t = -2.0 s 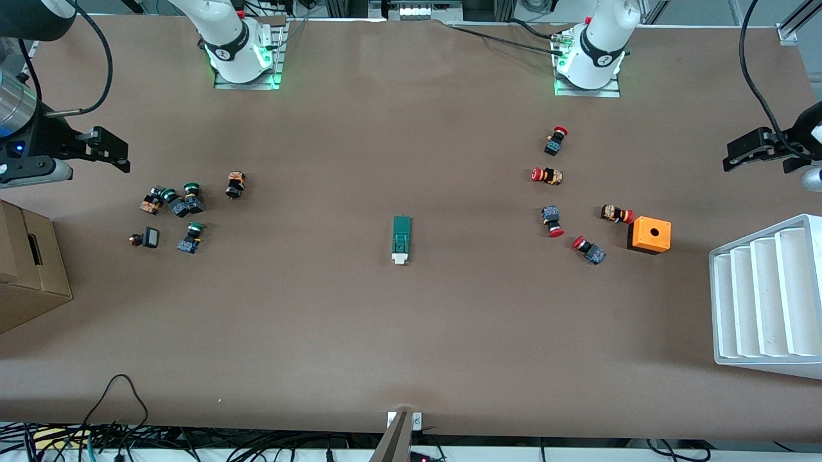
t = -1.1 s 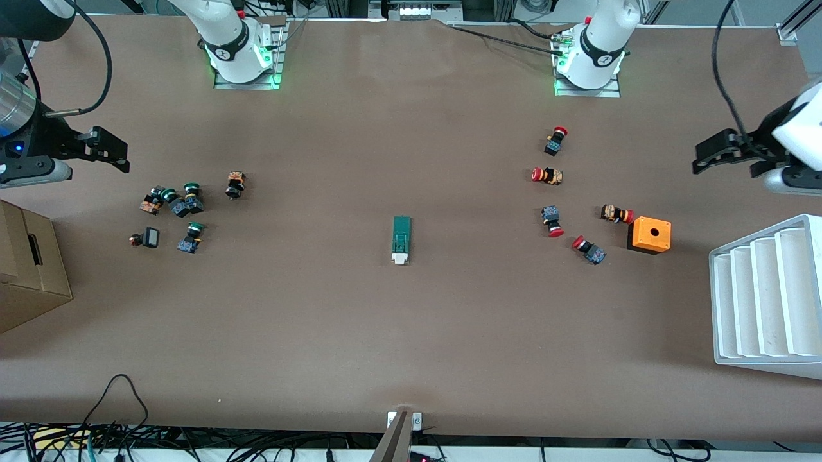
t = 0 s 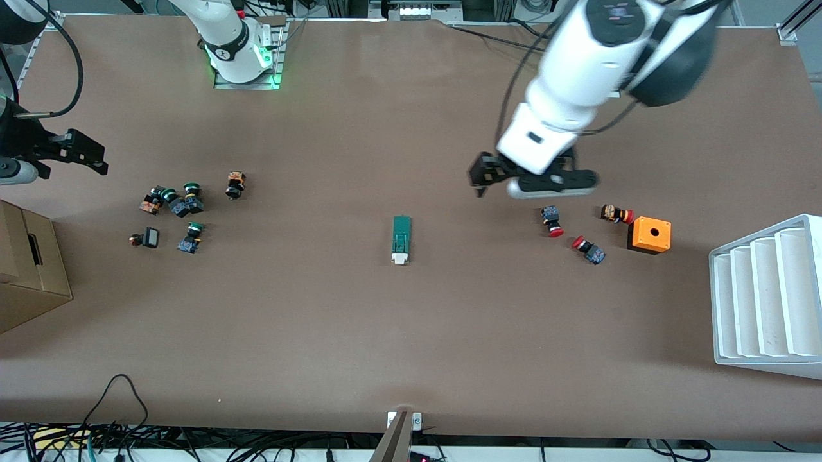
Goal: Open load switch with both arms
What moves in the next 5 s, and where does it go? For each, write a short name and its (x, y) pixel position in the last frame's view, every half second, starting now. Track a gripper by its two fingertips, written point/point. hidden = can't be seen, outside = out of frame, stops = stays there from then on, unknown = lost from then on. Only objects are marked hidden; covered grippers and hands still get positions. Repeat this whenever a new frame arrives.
robot's left gripper: (478, 195)/(524, 192) (415, 198)/(455, 192) (386, 202)/(421, 196) (379, 205)/(413, 204) (384, 219)/(417, 221) (380, 226)/(413, 227) (378, 229)/(410, 230) (387, 232)/(411, 232) stops
robot's right gripper: (49, 180)/(102, 176) (49, 180)/(102, 176) (53, 183)/(105, 179) (75, 196)/(124, 192) (86, 194)/(134, 189) (117, 234)/(159, 233) (250, 271)/(278, 289) (320, 274)/(333, 307) (378, 257)/(384, 290) (385, 253)/(388, 287) (390, 250)/(392, 282)

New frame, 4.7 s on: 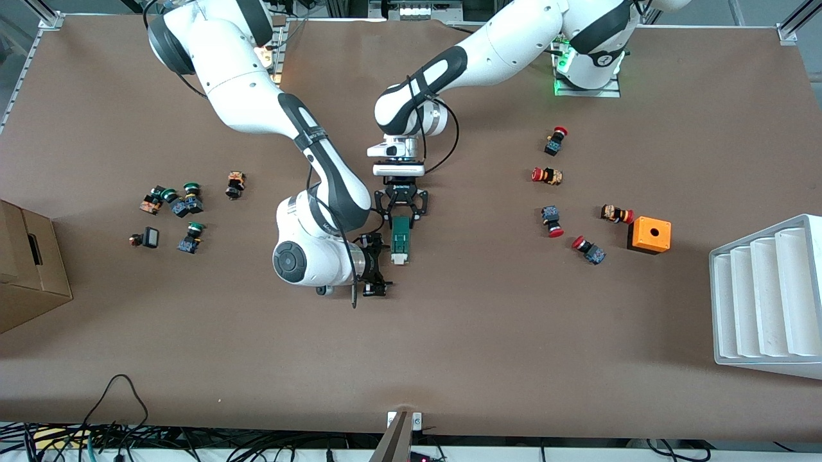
robot's right gripper: (387, 252)/(389, 285) (394, 248)/(397, 280) (401, 246)/(403, 273) (402, 251)/(404, 269) (402, 254)/(404, 267) (403, 255)/(404, 266) (403, 255)/(404, 266) (402, 254)/(403, 265) (402, 251)/(403, 256) (402, 247)/(403, 251) (402, 240)/(403, 244)

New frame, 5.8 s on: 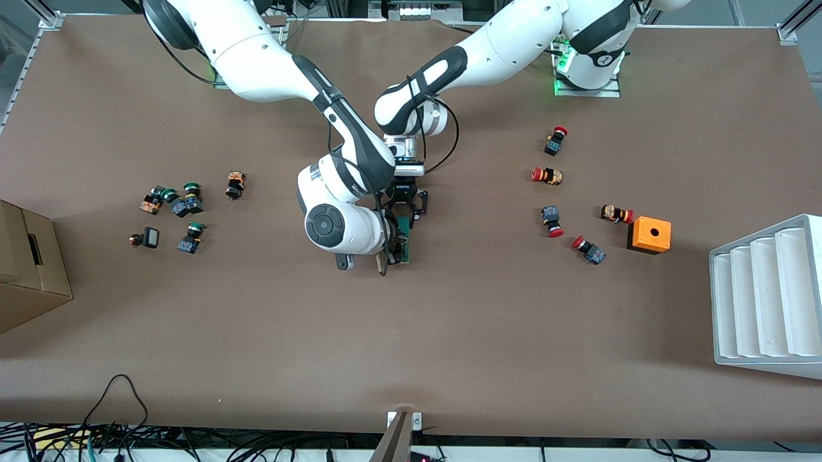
robot's right gripper: (402, 239)/(402, 243) (401, 228)/(402, 233) (398, 225)/(400, 230) (395, 227)/(396, 231) (396, 228)/(397, 233) (390, 227)/(393, 241) (341, 228)/(361, 260) (247, 210)/(282, 227) (113, 169)/(159, 168) (85, 165)/(135, 160) (79, 186)/(130, 181)

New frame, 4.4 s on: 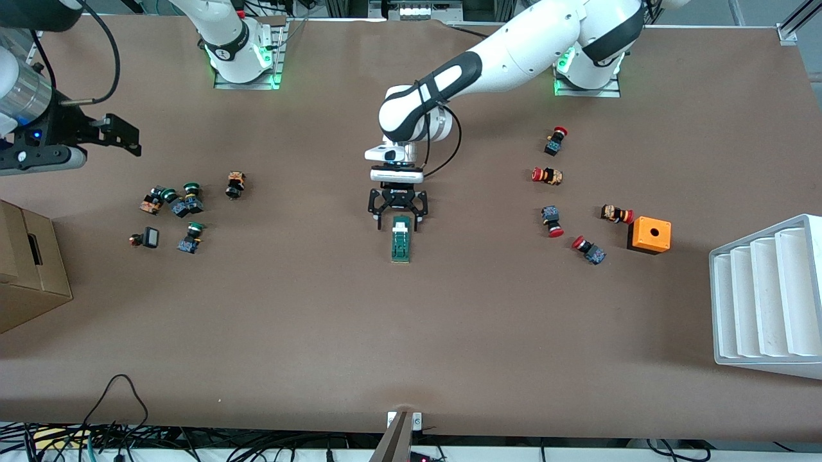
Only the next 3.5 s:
robot's left gripper: (381, 233)/(414, 234) (381, 228)/(415, 229) (380, 210)/(417, 210) (399, 204)/(442, 206) (473, 204)/(523, 207) (554, 202)/(604, 205) (616, 196)/(666, 197) (653, 175)/(705, 173)
robot's right gripper: (87, 162)/(136, 157) (83, 186)/(133, 181) (67, 179)/(120, 174) stops

